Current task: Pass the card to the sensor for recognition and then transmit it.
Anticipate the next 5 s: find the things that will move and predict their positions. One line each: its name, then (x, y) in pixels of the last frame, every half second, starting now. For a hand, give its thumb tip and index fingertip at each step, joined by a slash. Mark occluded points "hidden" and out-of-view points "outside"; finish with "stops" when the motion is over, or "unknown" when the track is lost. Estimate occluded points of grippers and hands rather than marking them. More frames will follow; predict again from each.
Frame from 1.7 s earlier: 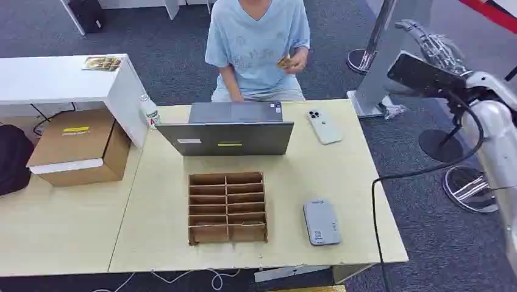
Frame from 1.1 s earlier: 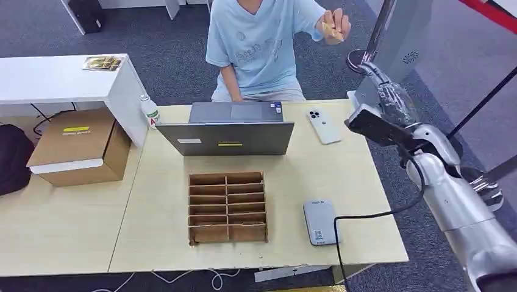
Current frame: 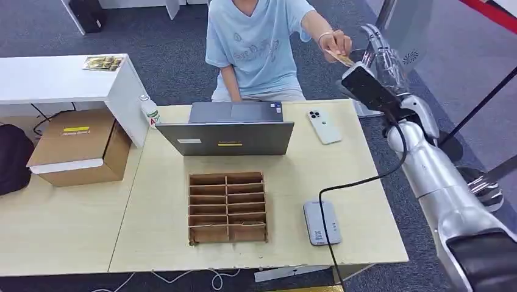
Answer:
gold printed card: (342, 59) (345, 62) (355, 67) (393, 74) (420, 92) (398, 131) (383, 165) (367, 196) (351, 209) (340, 212) (336, 211)
robot hand: (343, 83)/(361, 27) (352, 71)/(360, 43) (366, 68)/(368, 54) (403, 71)/(407, 57) (431, 85)/(433, 73) (406, 124)/(406, 113) (388, 158)/(388, 147) (370, 189)/(370, 178) (353, 202)/(351, 191) (342, 205)/(340, 194) (337, 204)/(335, 194)
human hand on the left: (243, 106)/(241, 113) (243, 106)/(241, 113) (249, 102)/(248, 109) (258, 99)/(260, 105) stops
human hand on the right: (335, 53)/(344, 55) (334, 62)/(334, 71) (303, 79)/(299, 90) (262, 98)/(259, 104) (269, 100)/(266, 108) stops

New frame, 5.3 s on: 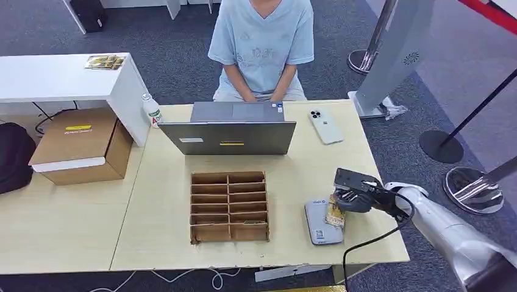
gold printed card: (336, 211) (340, 183) (338, 148) (306, 75) (271, 42) (255, 56) (261, 52) (270, 48) (251, 85) (224, 73) (140, 51)
robot hand: (337, 203)/(335, 194) (342, 175)/(341, 165) (343, 141)/(342, 130) (309, 77)/(309, 63) (276, 47)/(271, 30) (262, 56)/(255, 40) (268, 55)/(258, 36) (284, 44)/(275, 0) (335, 16)/(349, 0) (396, 11)/(420, 0) (486, 80)/(493, 38)
human hand on the left: (258, 101)/(260, 108) (258, 101)/(260, 108) (258, 101)/(260, 108) (257, 99)/(260, 106) (258, 100)/(259, 106) (257, 100)/(258, 106) (257, 100)/(258, 106) (256, 100)/(258, 106) (245, 83)/(249, 89) (221, 69)/(223, 77) (145, 49)/(137, 48)
human hand on the right: (269, 101)/(266, 108) (269, 101)/(266, 108) (268, 100)/(265, 107) (258, 96)/(256, 102) (248, 74)/(242, 78) (256, 67)/(251, 70) (261, 63)/(256, 67) (270, 58)/(263, 62) (259, 83)/(256, 88) (291, 102)/(296, 109) (290, 102)/(295, 109)

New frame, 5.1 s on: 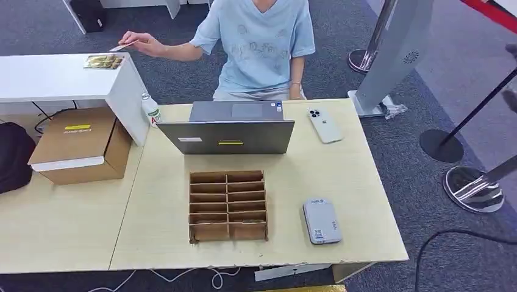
gold printed card: (123, 46) (109, 56) (107, 59) stops
robot hand: (504, 94)/(508, 46) (419, 201)/(459, 135) (371, 249)/(405, 207) (320, 242)/(334, 205) (290, 231)/(300, 188) (267, 236)/(270, 192) (259, 242)/(257, 199) (255, 243)/(250, 201) (261, 238)/(255, 197) (268, 236)/(263, 194) (268, 236)/(265, 194)
human hand on the left: (129, 45)/(120, 43) (118, 52)/(102, 49) (118, 52)/(101, 50) (130, 55)/(114, 46) (170, 75)/(166, 74) (232, 107)/(228, 114) stops

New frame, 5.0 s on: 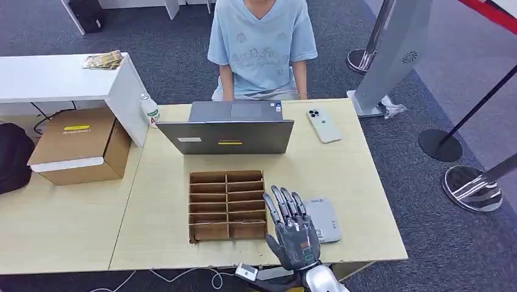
robot hand: (268, 236)/(265, 194) (268, 234)/(265, 198) (268, 233)/(266, 201) (268, 231)/(266, 204) (266, 231)/(262, 196) (264, 231)/(261, 199) (263, 231)/(262, 203) (264, 232)/(260, 209) (263, 234)/(259, 208) (260, 234)/(256, 208) (258, 235)/(253, 210)
human hand on the left: (233, 107)/(230, 115) (234, 107)/(230, 115) (234, 107)/(231, 115) (234, 107)/(231, 115) (259, 100)/(259, 107) stops
human hand on the right: (298, 107)/(302, 115) (297, 107)/(301, 115) (296, 107)/(299, 115) (295, 107)/(298, 115) (263, 102)/(262, 108) (259, 101)/(256, 108) stops

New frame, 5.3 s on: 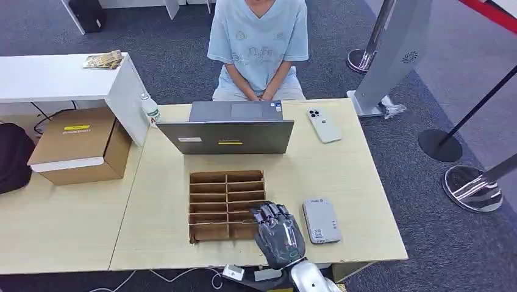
gold printed card: (253, 223) (253, 223) (254, 223) (255, 225) (255, 226) (254, 227) (253, 227) (252, 227) (249, 225) (247, 223) (242, 216)
robot hand: (256, 235)/(251, 211) (254, 235)/(250, 212) (255, 231)/(252, 219) (256, 231)/(253, 220) (255, 231)/(252, 221) (255, 231)/(252, 222) (254, 231)/(252, 222) (253, 230)/(251, 221) (252, 228)/(252, 220) (252, 227)/(252, 219) (250, 221)/(250, 214)

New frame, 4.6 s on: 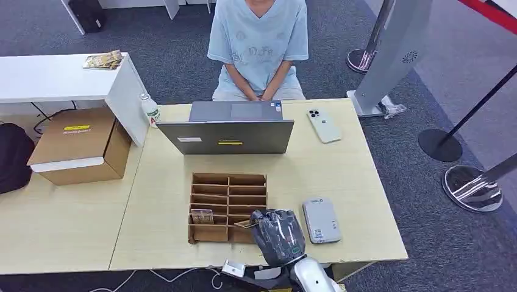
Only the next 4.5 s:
gold printed card: (246, 223) (242, 215) (241, 201) (236, 164) (232, 127) (227, 96) (222, 64) (231, 58) (243, 59) (255, 59)
robot hand: (252, 227)/(252, 219) (250, 220)/(250, 212) (250, 208)/(250, 200) (246, 172)/(245, 164) (242, 136)/(241, 127) (235, 102)/(234, 92) (228, 68)/(228, 56) (237, 61)/(236, 48) (249, 61)/(247, 48) (261, 61)/(259, 48)
human hand on the left: (261, 100)/(263, 107) (261, 100)/(263, 107) (261, 100)/(263, 107) (261, 100)/(263, 107) (261, 100)/(263, 107) (256, 94)/(259, 101) (251, 88)/(256, 94) (250, 81)/(254, 88) (250, 74)/(253, 81) (250, 66)/(251, 75)

